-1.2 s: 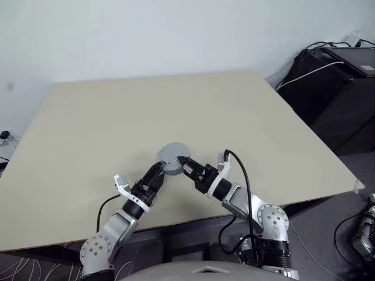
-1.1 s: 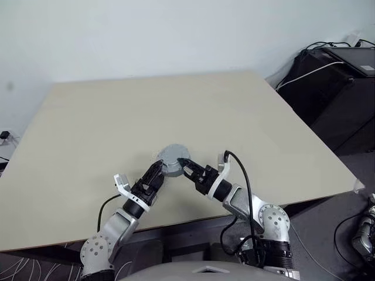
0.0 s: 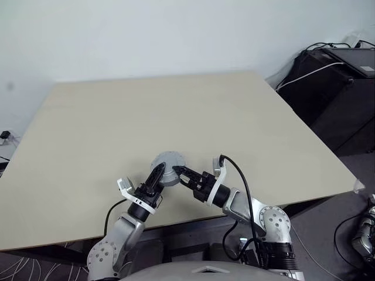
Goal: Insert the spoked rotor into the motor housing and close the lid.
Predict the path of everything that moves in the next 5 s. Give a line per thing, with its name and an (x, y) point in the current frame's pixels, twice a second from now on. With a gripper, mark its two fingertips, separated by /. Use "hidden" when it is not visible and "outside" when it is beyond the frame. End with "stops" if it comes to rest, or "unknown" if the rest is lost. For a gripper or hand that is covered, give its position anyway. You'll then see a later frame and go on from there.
round gray motor housing: (168, 169) (161, 164) (151, 158) (132, 154) (132, 148) (132, 148) (131, 151) stops
left gripper: (165, 162)/(165, 177) (157, 158)/(157, 172) (147, 152)/(148, 165) (129, 148)/(131, 159) (130, 142)/(131, 152) (132, 148)/(136, 158) (133, 163)/(144, 170) (134, 177)/(152, 182) (132, 174)/(154, 180) (129, 170)/(153, 176) (128, 168)/(154, 174)
right gripper: (172, 167)/(175, 178) (179, 168)/(187, 174) (187, 169)/(201, 169) (193, 180)/(210, 166) (195, 189)/(212, 173) (195, 190)/(212, 175) (194, 189)/(211, 174) (193, 188)/(210, 173) (197, 183)/(217, 170) (202, 179)/(223, 167) (204, 179)/(226, 167)

